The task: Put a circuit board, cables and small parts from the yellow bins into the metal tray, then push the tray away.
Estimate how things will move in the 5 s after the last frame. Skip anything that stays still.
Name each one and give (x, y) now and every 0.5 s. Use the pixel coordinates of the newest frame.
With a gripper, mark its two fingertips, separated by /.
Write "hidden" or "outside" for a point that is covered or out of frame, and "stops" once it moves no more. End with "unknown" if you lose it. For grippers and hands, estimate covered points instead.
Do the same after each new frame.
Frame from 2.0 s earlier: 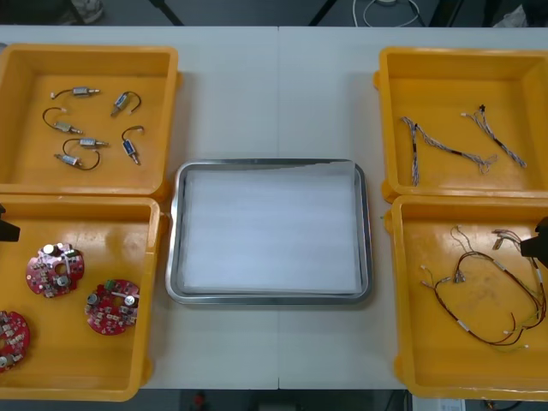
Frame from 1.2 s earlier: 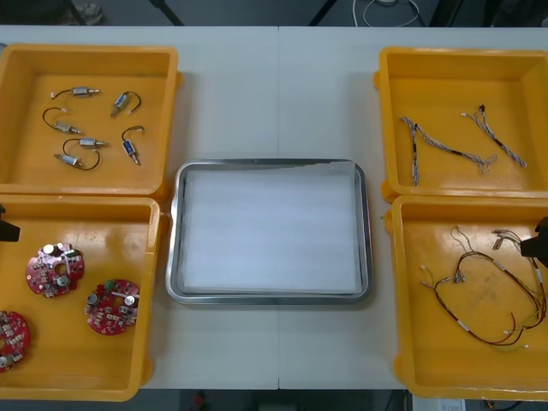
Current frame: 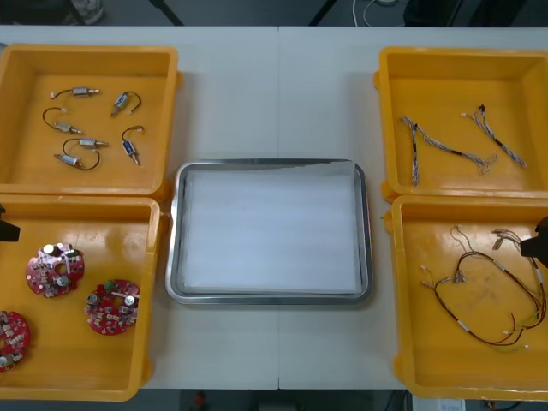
robot's left gripper: (17, 235)/outside (17, 235)/outside (17, 235)/outside (19, 239)/outside (25, 235)/outside (11, 247)/outside outside outside outside outside (2, 323)/outside
robot's right gripper: (521, 250)/outside (521, 250)/outside (521, 250)/outside (521, 250)/outside (519, 244)/outside (538, 260)/outside (543, 267)/outside (541, 273)/outside (528, 280)/outside (517, 287)/(545, 290) (517, 287)/(541, 290)

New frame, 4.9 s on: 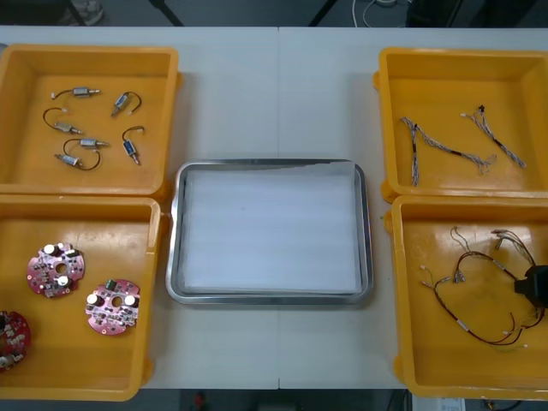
round red circuit board: (3, 341) (3, 341) (3, 341) (3, 341) (3, 341) (7, 332) (7, 318) (9, 295) (55, 258) (124, 244) (177, 248)
red and black cable: (497, 269) (507, 265) (518, 262) (529, 259) (514, 231) (518, 237) (519, 248) (511, 256) stops
red and black cable: (529, 277) (534, 268) (538, 259) (543, 250) (536, 229) (535, 233) (520, 246) (491, 263) stops
robot's left gripper: (3, 322)/outside (4, 327)/outside (8, 329)/outside outside outside outside outside outside (43, 247)/(36, 246) (118, 231)/(112, 228) (189, 235)/(183, 232)
robot's right gripper: (515, 287)/(542, 290) (528, 290)/(528, 290) outside outside outside outside (546, 255)/outside (540, 259)/outside (546, 257)/outside (534, 254)/outside (522, 260)/outside

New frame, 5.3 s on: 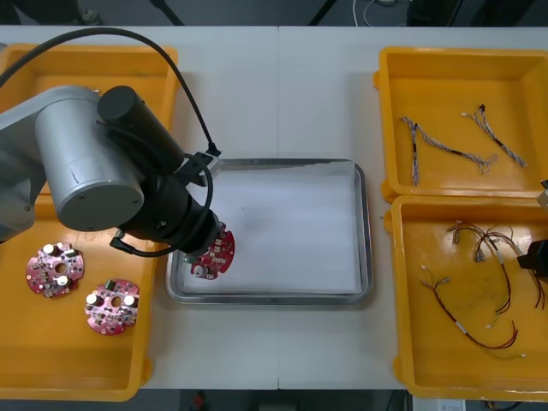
red and black cable: (511, 256) (511, 257) (511, 258) (514, 255) (525, 241) (524, 228) (511, 220) (506, 223) (507, 222) (490, 216) (423, 214)
robot's left gripper: (201, 240)/(196, 238) (203, 249)/(198, 247) (214, 254)/(191, 242) (218, 252)/(195, 241) (197, 209)/(169, 200) (148, 148)/(117, 149) (95, 124)/(65, 133) (80, 108)/(52, 121) (71, 103)/(46, 118) (71, 107)/(49, 123) (80, 119)/(58, 133)
robot's right gripper: (519, 261)/(546, 255) (509, 262)/(534, 256) (514, 261)/(525, 258) (526, 265)/(526, 265) outside (541, 235)/(542, 235) (531, 230)/(531, 230) (520, 235)/(520, 235) (524, 231)/(524, 231) (519, 229)/(519, 229) (435, 209)/(435, 209)

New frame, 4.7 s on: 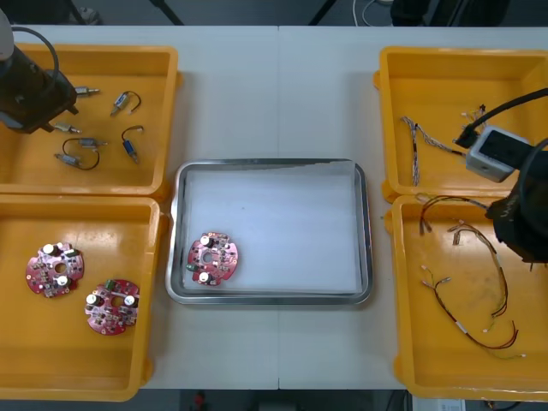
red and black cable: (478, 212) (387, 215) (327, 234) (303, 247) (297, 247) stops
small metal solenoid with wire: (61, 124) (61, 124) (62, 124) (63, 125) (63, 125) (68, 125) (71, 106) (96, 115) (143, 141) (191, 168) (202, 182)
small metal solenoid with wire: (86, 143) (86, 143) (86, 143) (86, 143) (86, 143) (88, 143) (100, 149) stops
robot's left gripper: (75, 112)/(54, 128) (80, 122)/(59, 136) (83, 117)/(62, 131) (83, 123)/(62, 136) (74, 129)/(68, 133) (80, 129)/(73, 132) (81, 112)/(74, 115) (108, 121)/(99, 123) (157, 137)/(148, 137) (207, 177)/(198, 176) (210, 190)/(203, 189)
robot's right gripper: (490, 216)/(491, 216) (400, 206)/(400, 206) (326, 228)/(326, 227) (301, 252)/(301, 252) (301, 264)/(301, 247) (306, 257)/(308, 227) (328, 224)/(337, 193) (370, 177)/(387, 148) (451, 142)/(478, 122) (482, 152)/(509, 139) (500, 149)/(525, 137)

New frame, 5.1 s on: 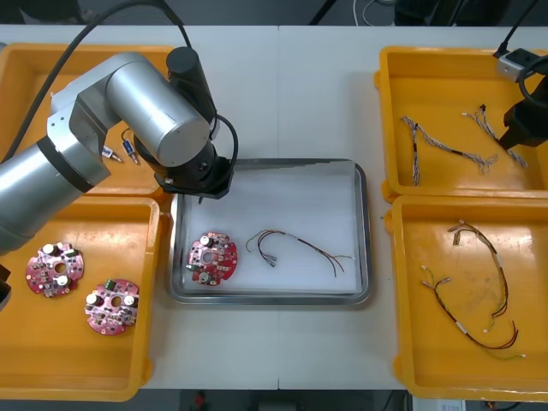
grey twisted cable: (494, 137) (494, 137) (494, 137) (494, 137) (496, 136) (497, 136) (501, 131) (508, 122) (499, 113) (432, 111) (369, 146)
robot's left gripper: (210, 192)/(203, 191) (219, 198)/(194, 194) (221, 198)/(195, 193) (184, 153)/(153, 154) (130, 114)/(99, 121) (119, 88)/(92, 98) (105, 70)/(79, 80) (92, 73)/(66, 79) (82, 67)/(57, 73) (91, 80)/(67, 85) (100, 83)/(76, 87)
robot's right gripper: (502, 146)/(526, 133) (502, 139)/(524, 125) (496, 144)/(518, 132) (492, 154)/(514, 143) (492, 153)/(513, 143) (498, 150)/(506, 146) (501, 152)/(501, 151) (521, 128)/(521, 128) (524, 104)/(524, 104) (449, 101)/(449, 101) (377, 144)/(377, 144)

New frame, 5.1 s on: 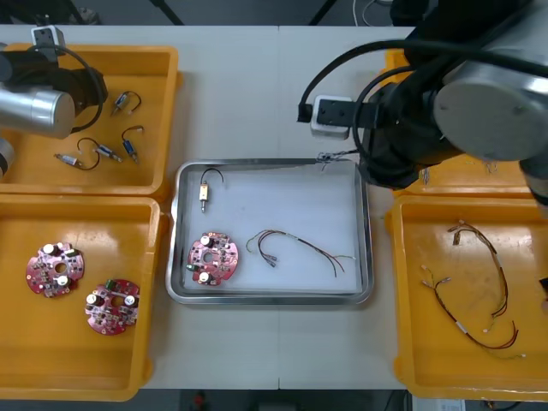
small metal solenoid with wire: hidden hidden (81, 88) (81, 88) (81, 88) (81, 88) hidden hidden (83, 136) (78, 130) (75, 126)
grey twisted cable: (356, 155) (329, 189) (313, 194) (311, 193) hidden hidden (311, 192) stops
robot's left gripper: (101, 83)/(77, 87) (100, 84)/(76, 88) (101, 96)/(78, 99) (94, 97)/(85, 98) (90, 98)/(88, 98) (86, 103)/(83, 103) (81, 119)/(79, 120) (79, 138)/(77, 138) (87, 141)/(76, 143) (91, 144)/(66, 148) (74, 129)/(47, 135)
robot's right gripper: (366, 152)/(366, 152) (331, 189)/(331, 189) (313, 193)/(313, 193) (309, 210)/(310, 195) (315, 218)/(316, 189) (346, 215)/(350, 183) (379, 188)/(401, 165) (447, 199)/(479, 189) (502, 231)/(537, 229) (513, 262)/outside (513, 261)/outside

